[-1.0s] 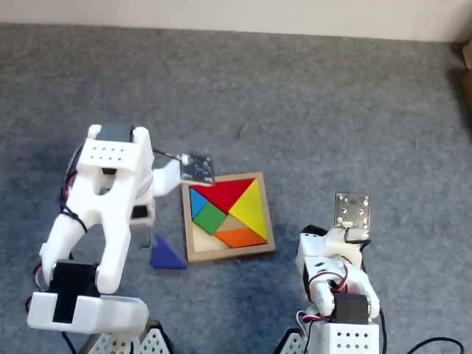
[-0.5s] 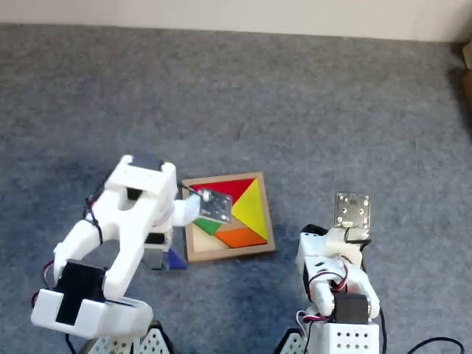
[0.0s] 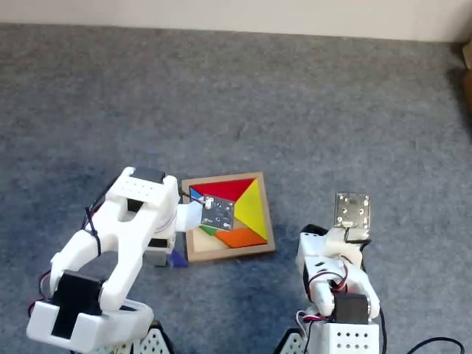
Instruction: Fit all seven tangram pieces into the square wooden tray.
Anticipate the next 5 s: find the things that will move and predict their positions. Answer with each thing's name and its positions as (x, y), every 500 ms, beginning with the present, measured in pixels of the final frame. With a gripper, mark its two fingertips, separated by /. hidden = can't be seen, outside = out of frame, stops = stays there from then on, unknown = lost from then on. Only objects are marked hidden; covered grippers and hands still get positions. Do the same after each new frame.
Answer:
purple triangle tangram piece: (165, 255) (167, 236) (159, 217) (159, 216) (159, 216) (157, 214) (155, 212) (166, 215) (199, 226) (210, 237) (209, 240)
left gripper: (160, 265)/(167, 239) (162, 247)/(163, 225) (157, 229)/(151, 208) (156, 233)/(152, 208) (156, 237)/(153, 208) (154, 237)/(152, 207) (152, 235)/(151, 205) (163, 237)/(164, 208) (193, 245)/(199, 217) (208, 248)/(214, 221) (217, 248)/(217, 221)

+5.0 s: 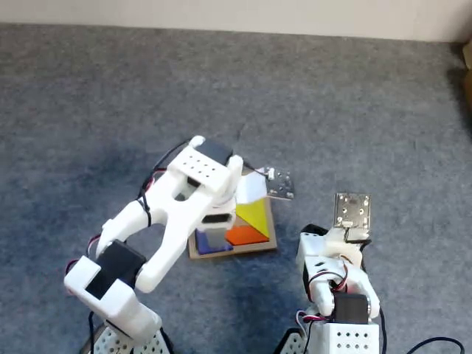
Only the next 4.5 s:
left gripper: (217, 248)/(217, 221) (217, 249)/(215, 223) (215, 242)/(212, 216) (192, 233)/(194, 213) (169, 225)/(176, 210) (146, 215)/(158, 206) (138, 228)/(150, 224) (135, 238)/(148, 237) (136, 243)/(148, 242) (138, 247)/(149, 247)
right gripper: (324, 242)/(336, 245) (324, 242)/(336, 245) (324, 242)/(336, 245) (326, 242)/(338, 245) (327, 242)/(339, 245) (328, 242)/(340, 245) (328, 242)/(340, 245) (328, 243)/(340, 246) (328, 248)/(339, 250) (327, 253)/(339, 255)

